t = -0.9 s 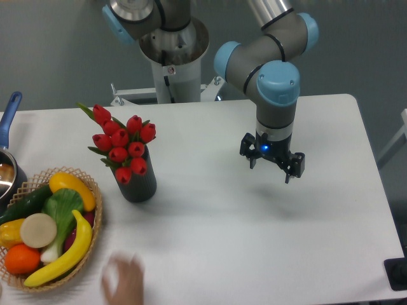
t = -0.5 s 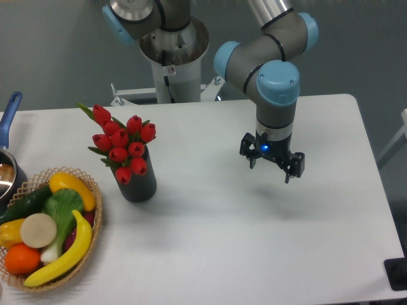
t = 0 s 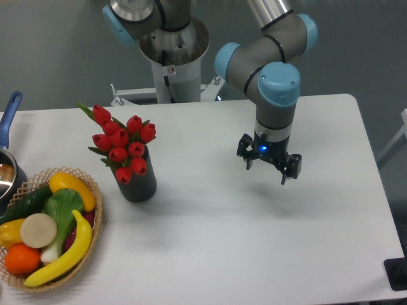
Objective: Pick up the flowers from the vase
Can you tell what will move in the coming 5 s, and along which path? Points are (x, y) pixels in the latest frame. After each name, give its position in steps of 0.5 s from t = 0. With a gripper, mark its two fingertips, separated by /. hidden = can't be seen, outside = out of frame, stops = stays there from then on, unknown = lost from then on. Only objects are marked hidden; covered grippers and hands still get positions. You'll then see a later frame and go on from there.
gripper: (284, 180)/(252, 167) (263, 184)/(232, 168) (228, 165)/(198, 148) (200, 149)/(169, 130) (164, 141)/(135, 118) (154, 142)/(127, 117) (161, 158)/(135, 131) (139, 162)/(116, 132) (133, 164)/(112, 135) (123, 159)/(114, 147) (123, 158)/(116, 149)

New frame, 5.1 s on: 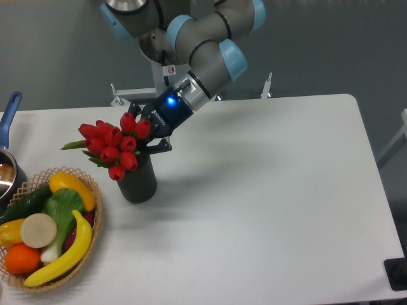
red tulip bouquet: (118, 149) (117, 144) (116, 139) (110, 123) (97, 93) (88, 72) (92, 64) (137, 79) (207, 116) (265, 151) (272, 170)
gripper: (123, 158)/(117, 149) (123, 155)/(117, 147) (124, 150)/(117, 142) (117, 134)/(109, 125) (105, 110)/(97, 101) (96, 90)/(87, 80) (96, 84)/(87, 75) (150, 94)/(138, 87) (225, 126)/(215, 123) (273, 155)/(263, 152) (286, 169)/(276, 167)

